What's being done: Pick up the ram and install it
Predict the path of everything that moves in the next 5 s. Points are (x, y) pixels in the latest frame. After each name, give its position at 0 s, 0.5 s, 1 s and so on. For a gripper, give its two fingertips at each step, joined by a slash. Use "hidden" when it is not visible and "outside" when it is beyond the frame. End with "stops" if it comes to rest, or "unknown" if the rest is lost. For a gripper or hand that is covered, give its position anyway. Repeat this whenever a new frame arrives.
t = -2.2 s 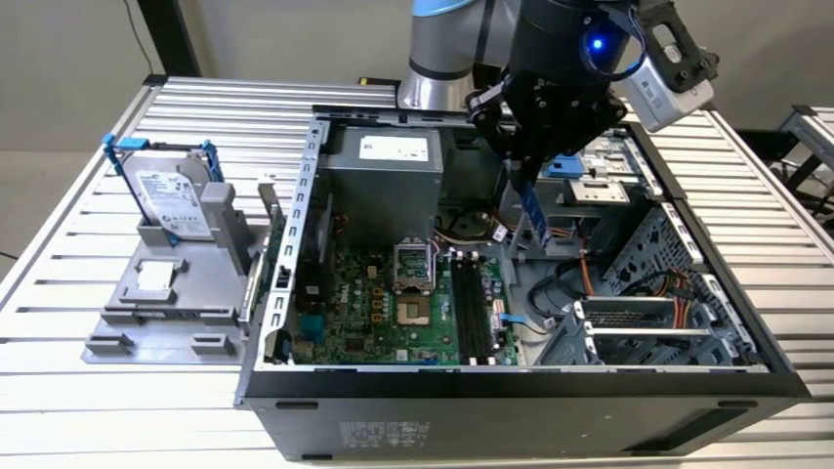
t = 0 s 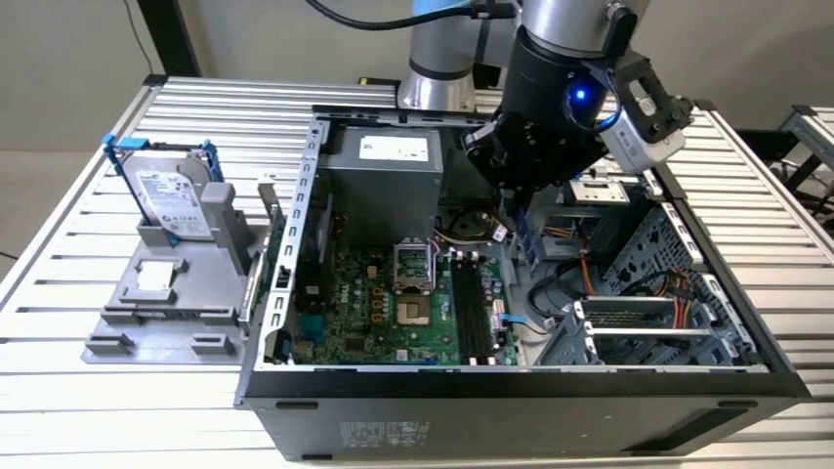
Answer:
blue RAM stick: (523, 229) (520, 237) (517, 245) (514, 253) (511, 261) (508, 266) (505, 272) (503, 277) (501, 283) (499, 288) (496, 296)
gripper: (514, 209)/(514, 209) (514, 217)/(514, 217) (512, 227)/(512, 227) (510, 234)/(510, 234) (508, 240)/(508, 240) (506, 246)/(506, 246) (504, 251)/(504, 251) (502, 257)/(502, 257) (500, 262)/(500, 262) (496, 267)/(496, 267) (493, 273)/(493, 273)

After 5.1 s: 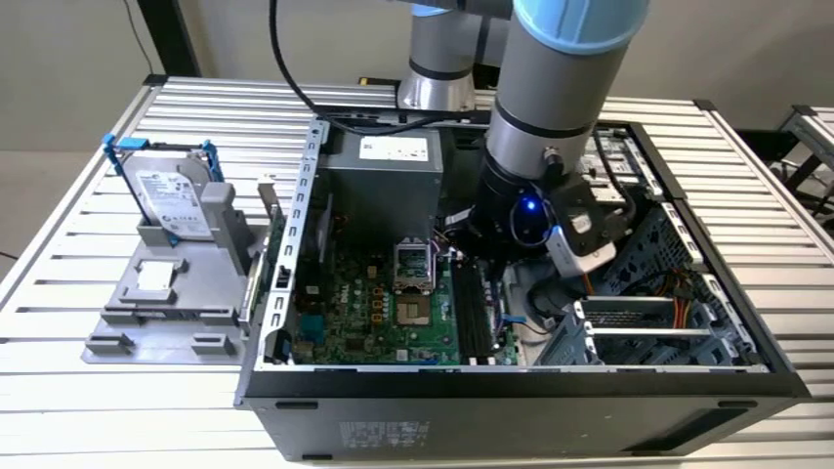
blue RAM stick: (495, 297) (492, 303) (491, 307) (490, 309) stops
gripper: (492, 274)/(492, 274) (491, 282)/(491, 282) (490, 288)/(490, 288) (489, 289)/(489, 289) stops

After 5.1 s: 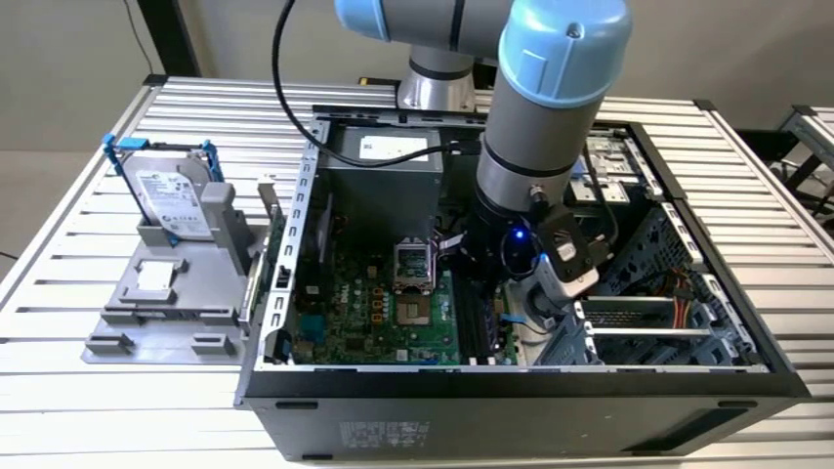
gripper: (484, 292)/(484, 292) (484, 293)/(484, 293) (483, 295)/(483, 295) (483, 295)/(483, 295) (483, 295)/(483, 295) (520, 290)/(450, 289) (524, 282)/(451, 280) (525, 280)/(452, 278) (525, 280)/(452, 278) (486, 285)/(486, 285) (486, 285)/(486, 285)

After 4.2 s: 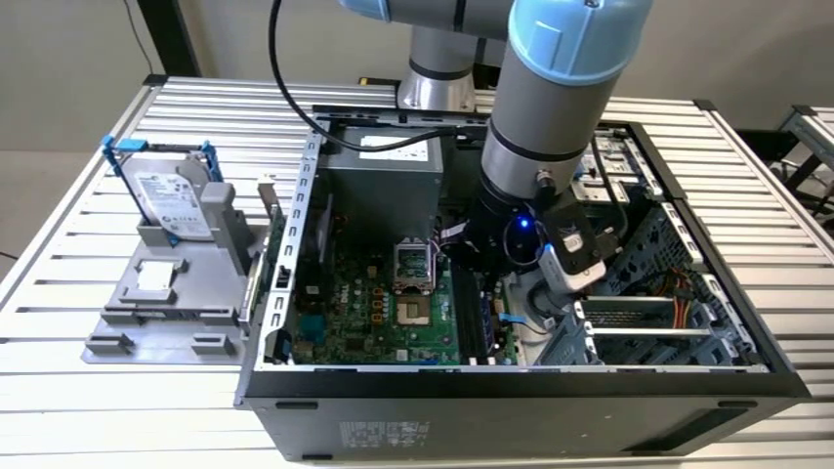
gripper: (525, 280)/(452, 278) (486, 285)/(486, 285) stops

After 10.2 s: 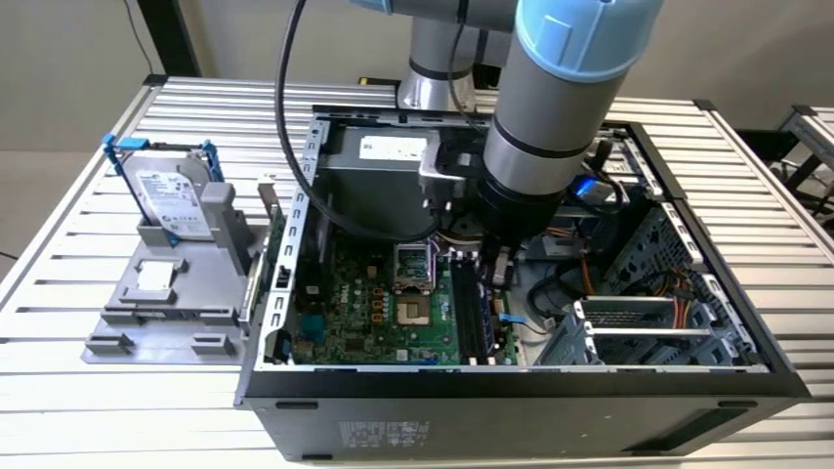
gripper: (485, 278)/(485, 278) (484, 278)/(484, 278) (483, 278)/(483, 278) (483, 278)/(483, 278) (485, 279)/(485, 279) (491, 285)/(491, 285) (493, 297)/(493, 297) (492, 296)/(492, 296) (490, 296)/(490, 296) (488, 299)/(488, 299) (486, 303)/(486, 303)

